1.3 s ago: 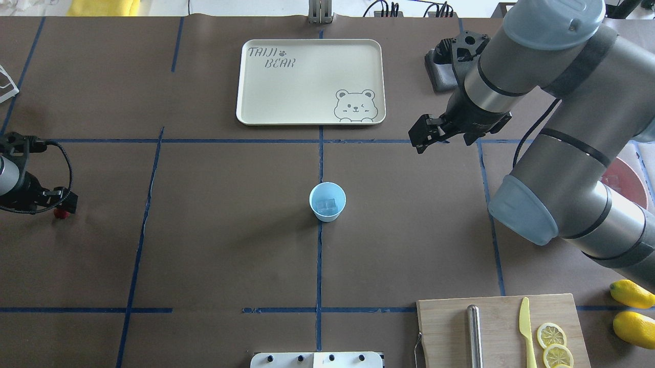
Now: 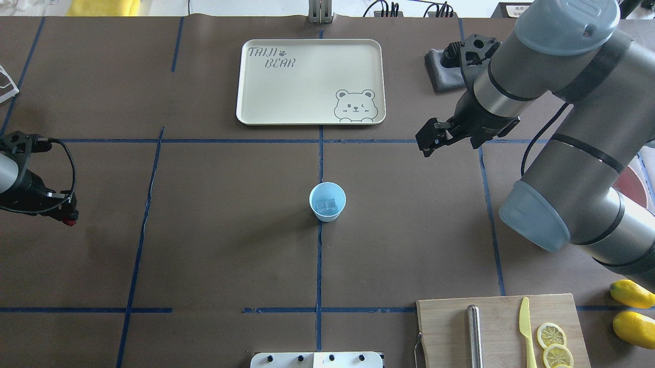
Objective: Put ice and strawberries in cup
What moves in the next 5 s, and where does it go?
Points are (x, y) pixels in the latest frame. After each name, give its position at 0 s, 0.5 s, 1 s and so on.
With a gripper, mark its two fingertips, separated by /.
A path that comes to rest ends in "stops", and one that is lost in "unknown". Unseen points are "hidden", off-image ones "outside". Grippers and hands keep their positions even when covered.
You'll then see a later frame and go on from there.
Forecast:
red strawberry: (70, 220) (122, 207) (175, 195) (222, 185) (265, 180) (307, 175) (314, 186) (320, 198) (326, 210) stops
robot's left gripper: (63, 217)/(75, 216) (74, 203)/(87, 202) (150, 186)/(164, 183) (225, 190)/(238, 186) (272, 184)/(285, 180) (303, 176)/(315, 172) (314, 192)/(326, 188) (319, 204)/(332, 200) (298, 194)/(339, 178) (218, 177)/(264, 164) (70, 159)/(122, 163)
robot's right gripper: (427, 152)/(471, 145) (452, 156)/(497, 148) (500, 149)/(544, 138) (548, 143)/(591, 130) (565, 141)/(608, 128) (567, 141)/(609, 128) (568, 141)/(611, 127) (569, 140)/(612, 126) (571, 140)/(615, 127) (608, 141)/(652, 126) outside

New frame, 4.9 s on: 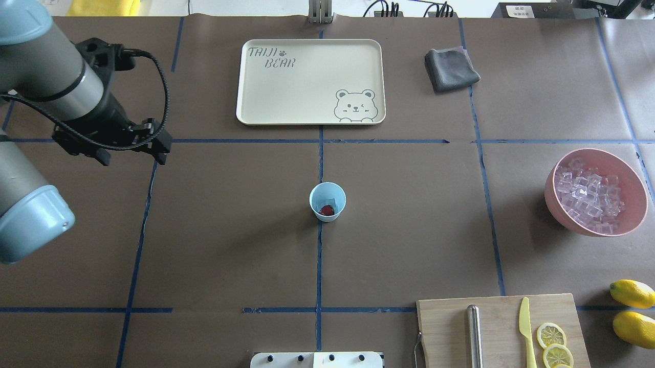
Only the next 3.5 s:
robot's left gripper: (109, 162)/(160, 162) outside outside outside outside outside outside outside

